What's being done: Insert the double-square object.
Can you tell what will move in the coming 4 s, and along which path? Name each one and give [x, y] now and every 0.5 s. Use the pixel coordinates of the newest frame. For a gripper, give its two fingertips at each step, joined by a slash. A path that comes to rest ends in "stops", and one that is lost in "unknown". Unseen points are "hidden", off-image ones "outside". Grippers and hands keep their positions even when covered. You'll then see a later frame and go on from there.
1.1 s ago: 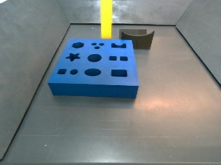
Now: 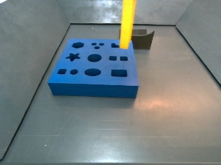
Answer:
yellow double-square peg: [128, 20] [131, 20] [133, 19] [134, 19] [131, 21] [125, 28] [122, 31] [121, 32] [123, 39]
robot gripper: outside outside outside [140, 4]/[135, 1] [135, 9]/[133, 5] [127, 18]/[126, 14] [123, 23]/[123, 19] [122, 25]/[122, 21] [124, 32]/[124, 28]

